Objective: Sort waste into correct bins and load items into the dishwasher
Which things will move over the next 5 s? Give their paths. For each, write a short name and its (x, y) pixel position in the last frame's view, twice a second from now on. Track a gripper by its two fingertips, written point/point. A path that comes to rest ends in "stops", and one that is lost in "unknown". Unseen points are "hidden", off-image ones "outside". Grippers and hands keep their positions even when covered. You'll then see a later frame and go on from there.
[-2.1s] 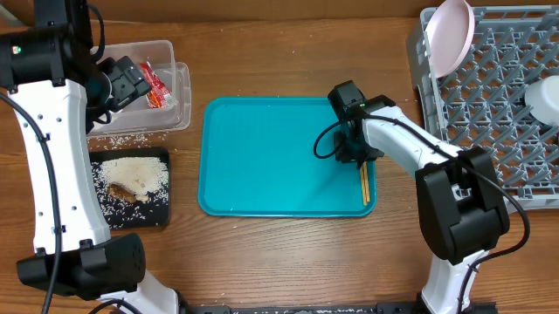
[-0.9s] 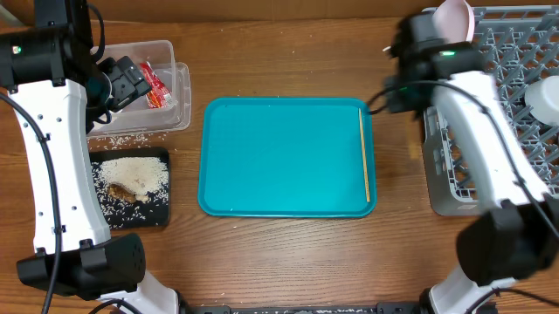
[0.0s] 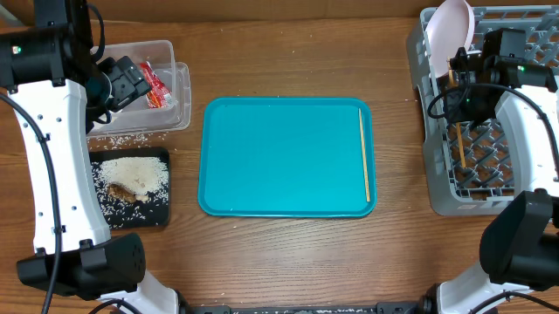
wooden chopstick: (457, 119) (451, 133) (451, 140) stops
wooden chopstick: (364, 155) (364, 155) (364, 155) (364, 155) (364, 155) (363, 155) (362, 155) (362, 154) (366, 149) (451, 90) (467, 98)
robot's right gripper: (455, 109)/(456, 109) (450, 114)/(461, 113) (437, 113)/(455, 112) (369, 110)/(401, 111) (350, 137)/(379, 139) (343, 146)/(371, 146) (342, 145)/(369, 145) (354, 148)/(362, 148) (372, 135)/(372, 135) (464, 75)/(464, 75) (465, 87)/(465, 87)

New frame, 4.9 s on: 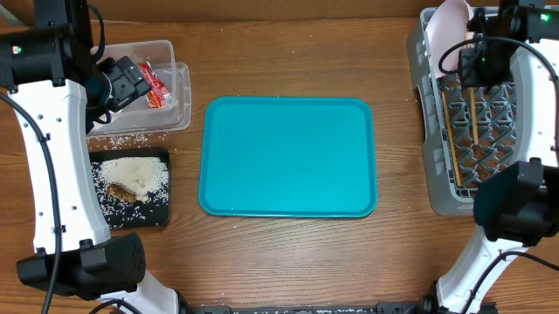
wooden chopstick: (472, 91) (448, 125) (449, 133) stops
robot's right gripper: (470, 79)/(470, 79) (449, 117)/(456, 116) (450, 113)/(458, 113) (436, 124)/(486, 132) (409, 171)/(452, 173) (403, 172)/(442, 176) (374, 162)/(409, 148) (365, 188)/(401, 160) (383, 182)/(425, 168) (404, 178)/(450, 173) (406, 177)/(453, 174)

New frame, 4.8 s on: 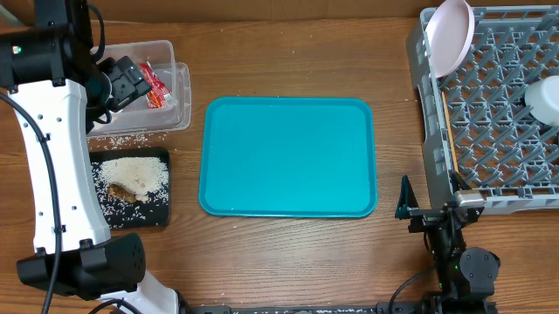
robot's left gripper: (95, 125)/(138, 93) (95, 125)/(138, 93) (92, 130)/(137, 101) (104, 145)/(152, 125) (144, 177)/(186, 167) (158, 184)/(201, 181) (162, 189)/(205, 188) (153, 184)/(200, 185) stops

